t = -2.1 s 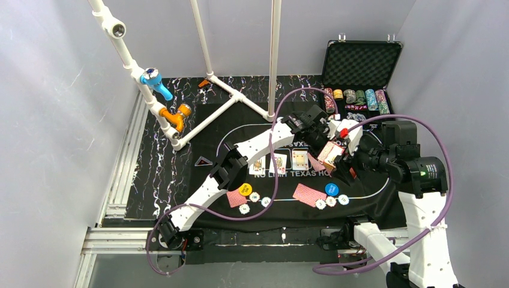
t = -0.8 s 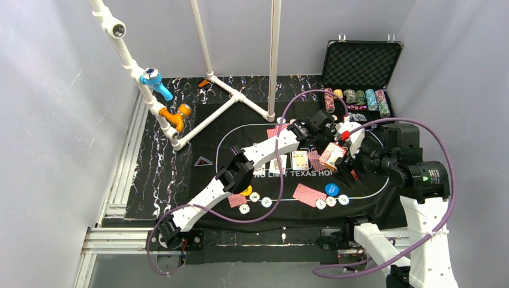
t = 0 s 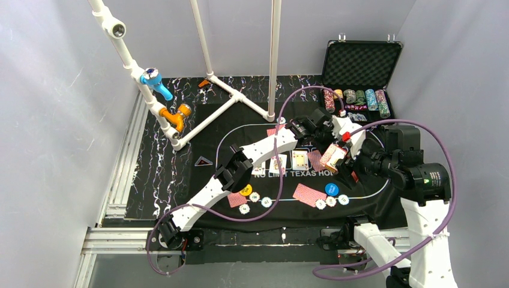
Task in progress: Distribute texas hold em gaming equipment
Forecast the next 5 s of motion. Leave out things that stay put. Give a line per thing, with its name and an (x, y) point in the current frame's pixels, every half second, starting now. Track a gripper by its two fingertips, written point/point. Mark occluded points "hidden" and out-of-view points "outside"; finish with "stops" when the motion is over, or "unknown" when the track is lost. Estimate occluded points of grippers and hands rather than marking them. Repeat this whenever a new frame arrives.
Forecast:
red and yellow card box: (333, 157) (329, 154) (325, 153) (322, 152) (322, 151) (323, 150) (323, 149) (323, 148) (321, 144) (319, 143) (316, 143)
left gripper: (326, 151)/(335, 145) (301, 157)/(310, 152) (290, 154)/(298, 150) (282, 148)/(290, 144) (295, 152)/(305, 147) (298, 144)/(309, 139) (303, 142)/(312, 137) (310, 148)/(317, 143) stops
right gripper: (334, 169)/(344, 157) (330, 167)/(340, 154) (325, 167)/(335, 153) (322, 166)/(332, 152) (322, 165)/(332, 152) (322, 165)/(332, 151) (321, 164)/(332, 150) (322, 163)/(332, 149) (321, 160)/(331, 146) (321, 158)/(329, 144) (318, 157)/(326, 143)

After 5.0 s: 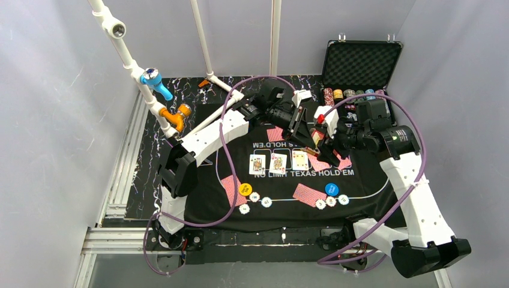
red and yellow card box: (316, 143) (320, 142) (337, 138) (353, 145) (357, 148) (360, 152) (363, 156) (366, 159) stops
left gripper: (311, 150)/(317, 146) (298, 149)/(307, 146) (270, 149)/(284, 149) (267, 153)/(281, 153) (265, 155)/(279, 155) (260, 156)/(274, 159) (254, 156)/(268, 161) (247, 162)/(260, 167) (235, 168)/(247, 171) (215, 170)/(229, 172) (196, 163)/(216, 163)
right gripper: (318, 157)/(325, 142) (323, 154)/(329, 140) (339, 148)/(345, 135) (354, 154)/(361, 141) (358, 157)/(365, 144) (360, 161)/(368, 148) (362, 164)/(370, 151) (362, 165)/(370, 153) (356, 161)/(365, 152) (345, 161)/(356, 154) (337, 165)/(348, 158)

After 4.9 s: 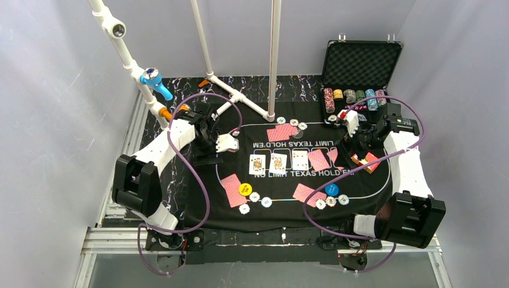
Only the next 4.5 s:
black triangular marker: (203, 162) (203, 162) (204, 163) (217, 156) (244, 166) (257, 177) stops
left gripper: (196, 163)/(217, 163) (196, 163)/(213, 163) (197, 164)/(212, 164) (210, 156)/(224, 156) (238, 164)/(251, 165) (251, 177)/(265, 178) (252, 184)/(269, 186) (253, 175)/(269, 177) (243, 162)/(255, 160) (235, 163)/(245, 159)
right gripper: (337, 165)/(348, 158) (337, 165)/(348, 158) (337, 165)/(348, 158) (337, 164)/(348, 158) (338, 161)/(349, 156) (339, 156)/(351, 154) (339, 154)/(352, 154) (337, 153)/(349, 154) (326, 153)/(339, 156) (321, 161)/(334, 164)

